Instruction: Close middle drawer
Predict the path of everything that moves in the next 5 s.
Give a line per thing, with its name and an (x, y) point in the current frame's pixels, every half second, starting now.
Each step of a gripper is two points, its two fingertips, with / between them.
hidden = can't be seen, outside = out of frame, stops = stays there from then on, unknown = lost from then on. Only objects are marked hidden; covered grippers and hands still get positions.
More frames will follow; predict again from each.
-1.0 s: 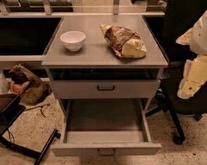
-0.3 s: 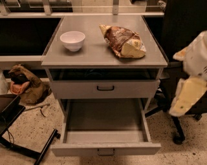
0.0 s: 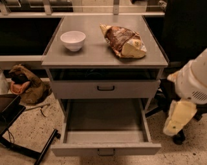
robot gripper: (168, 78)/(167, 133) (165, 87)/(165, 141) (162, 96)/(164, 148) (158, 106)/(159, 155) (154, 115)/(156, 160) (150, 123)/(152, 164) (145, 133)/(149, 164) (140, 140)/(147, 164) (140, 142)/(147, 164) (135, 151)/(140, 164) (129, 156)/(135, 164)

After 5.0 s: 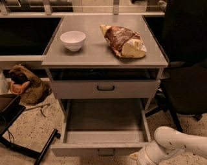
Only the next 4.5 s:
gray drawer with black handle: (106, 128) (106, 127) (106, 124) (106, 123) (105, 119) (105, 118) (105, 115) (105, 112) (105, 109) (104, 108)
robot gripper: (129, 156)/(135, 164) (123, 153)/(128, 164) (115, 149)/(119, 164) (114, 147)/(119, 164) (112, 143)/(118, 164) (112, 140)/(117, 164) (113, 133)/(116, 162) (115, 127)/(117, 156) (116, 121)/(117, 150) (115, 120)/(116, 144)

